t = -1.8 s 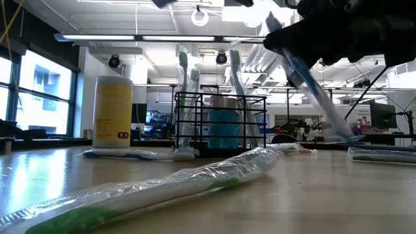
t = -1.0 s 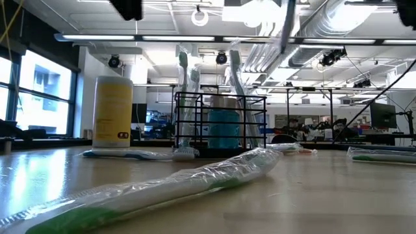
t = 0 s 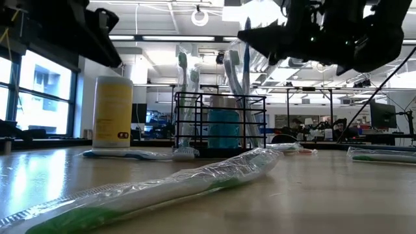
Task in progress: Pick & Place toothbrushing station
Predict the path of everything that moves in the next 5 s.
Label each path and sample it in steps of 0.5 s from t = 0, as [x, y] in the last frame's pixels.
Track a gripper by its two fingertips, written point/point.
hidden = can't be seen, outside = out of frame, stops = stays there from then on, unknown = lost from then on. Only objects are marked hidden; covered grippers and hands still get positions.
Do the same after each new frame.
wrapped blue toothbrush: [246, 70] [246, 87] [247, 98] stops
wrapped orange toothbrush: [300, 151] [300, 151] [300, 151] [300, 151] [300, 151] [300, 151] [300, 151] [300, 151] [302, 150] [299, 117] [296, 37]
robot's left gripper: [120, 62]/[112, 62] [119, 63]/[111, 64] [122, 56]/[113, 57] [122, 56]/[113, 57] [120, 57]/[110, 57] [115, 57]/[105, 56] [125, 40]/[115, 39] [125, 41]/[115, 39] [135, 28]/[125, 25] [151, 12]/[145, 10] outside
robot's right gripper: [239, 34]/[239, 34] [233, 64]/[233, 64] [235, 76]/[235, 76] [234, 76]/[236, 79] [240, 47]/[244, 55] [275, 76]/[285, 77] [287, 117]/[297, 119] [287, 147]/[296, 146] [296, 154]/[297, 154] [297, 125]/[297, 125] [295, 42]/[296, 42]

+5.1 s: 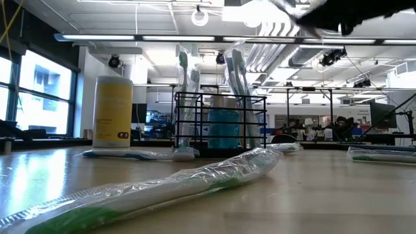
wrapped orange toothbrush: [296, 18] [289, 3] [284, 1] [271, 1] [270, 3] [268, 5] [264, 6] [249, 6] [205, 16] [178, 35] [176, 63]
robot's left gripper: outside outside outside outside outside outside outside outside outside [183, 22]/[183, 22] [182, 50]/[183, 49]
robot's right gripper: [296, 23]/[296, 23] outside outside outside [263, 6]/[263, 7] [263, 6]/[263, 7] [264, 6]/[264, 9] [277, 11]/[280, 19] [289, 10]/[293, 17] stops

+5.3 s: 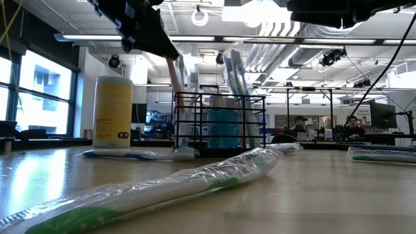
wrapped orange toothbrush: [174, 73] [180, 87] [183, 95] [183, 93] [183, 91] [182, 92] stops
robot's left gripper: [175, 58]/[176, 57] [185, 86]/[185, 86] [190, 88]/[191, 86] [188, 76]/[189, 73] [199, 49]/[200, 45] [188, 73]/[189, 71] [202, 60]/[203, 57] [217, 38]/[217, 35] [153, 11]/[141, 8] [154, 89]/[146, 90] [160, 84]/[153, 84]
robot's right gripper: [288, 8]/[292, 17] [288, 8]/[292, 17] [287, 10]/[291, 19] [288, 10]/[291, 19] [288, 10]/[291, 20] [288, 10]/[291, 20] [288, 14]/[291, 23] [288, 14]/[291, 24] [288, 17]/[291, 27] stops

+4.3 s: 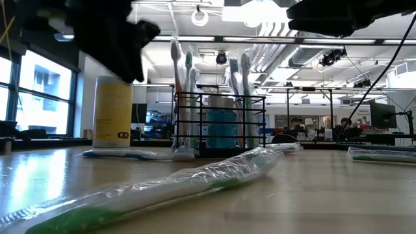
wrapped blue and white toothbrush: [138, 155] [138, 155] [138, 155] [138, 155] [138, 155] [138, 155] [138, 155] [138, 155] [132, 152] [123, 144] [126, 124]
robot's left gripper: [142, 81]/[133, 81] [161, 84]/[154, 84] [155, 88]/[147, 88] [155, 100]/[139, 100] [151, 114]/[132, 116] [143, 132]/[131, 134] [144, 141]/[134, 146] [135, 159]/[124, 163] [122, 162]/[121, 162] [122, 148]/[121, 148] [122, 126]/[121, 126]

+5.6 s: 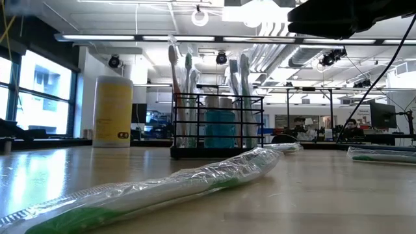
wrapped blue and white toothbrush: hidden hidden hidden [248, 4] [258, 8] [261, 12] [264, 19] [268, 31] [265, 47] [259, 83] [255, 98]
robot's left gripper: outside outside outside outside outside outside [263, 17]/[263, 14] [225, 18]/[227, 12] [195, 28]/[198, 26] [191, 32]/[194, 31] [191, 33]/[194, 32]
robot's right gripper: [288, 18]/[289, 29] outside outside outside outside outside outside outside [260, 24]/[260, 25] [250, 59]/[250, 60] [245, 78]/[245, 79]

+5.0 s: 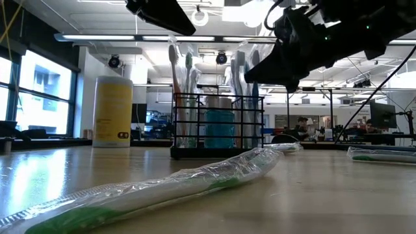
wrapped green and white toothbrush: [153, 193] [153, 193] [153, 193] [153, 193] [153, 193] [153, 193] [148, 194] [143, 194] [163, 182] [163, 126] [151, 65]
robot's left gripper: [191, 33]/[194, 32] [190, 35]/[192, 34] [201, 29]/[204, 17] [221, 43]/[224, 28] [239, 53]/[249, 35] [249, 103]/[266, 96] [236, 143]/[253, 138] [244, 176]/[264, 175] [221, 208]/[235, 216] [217, 198]/[218, 198] [203, 14]/[203, 14]
robot's right gripper: [245, 78]/[245, 79] [250, 50]/[249, 63] [289, 6]/[276, 29] outside/[289, 22] outside/[307, 36] outside/[329, 15] outside/[331, 15] outside/[331, 14] outside/[331, 14] outside/[331, 14] outside/[345, 12]

